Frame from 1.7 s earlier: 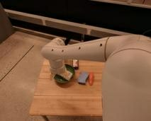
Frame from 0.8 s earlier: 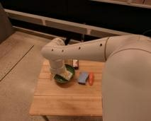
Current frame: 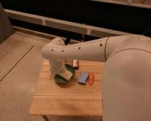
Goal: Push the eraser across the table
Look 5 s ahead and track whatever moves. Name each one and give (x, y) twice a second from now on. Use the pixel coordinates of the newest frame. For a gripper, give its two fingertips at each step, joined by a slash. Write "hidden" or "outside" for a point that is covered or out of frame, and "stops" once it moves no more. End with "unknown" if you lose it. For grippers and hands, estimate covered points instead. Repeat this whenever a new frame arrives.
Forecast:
robot's right gripper: (52, 80)/(67, 78) (54, 80)/(64, 79) (59, 77)/(61, 76) (71, 66)/(72, 65) (77, 62)/(78, 62) (81, 64)/(82, 63) (78, 64)/(79, 64) (73, 69)/(73, 69) (74, 68)/(75, 68) (75, 66)/(76, 66) (81, 67)/(82, 67)

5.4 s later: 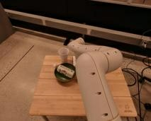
black and white eraser: (75, 63) (75, 63) hidden (74, 61) (74, 60) (74, 60) (74, 60) (74, 60) hidden hidden hidden
green bowl: (65, 73) (64, 73) (62, 73) (61, 73) stops
white drink can: (66, 71) (65, 71) (63, 72) (61, 73) (61, 73) (62, 72) (61, 72) (61, 72) (62, 72) (61, 73) (61, 73)
small white object: (55, 65) (54, 66) (52, 67) (50, 68) stops
robot's right gripper: (83, 70)/(83, 70) (80, 71)/(81, 71) (73, 70)/(74, 70) (75, 67)/(76, 66) (82, 60)/(83, 60) (81, 61)/(81, 60) (79, 62)/(80, 61) (78, 62)/(79, 62) (71, 64)/(71, 64) (70, 63)/(71, 62) (69, 66)/(70, 66)

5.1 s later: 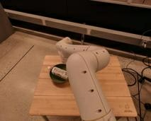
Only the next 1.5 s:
robot's right gripper: (70, 67)/(70, 66) (74, 67)/(74, 67) (70, 65)/(71, 65) (70, 59)/(71, 59)

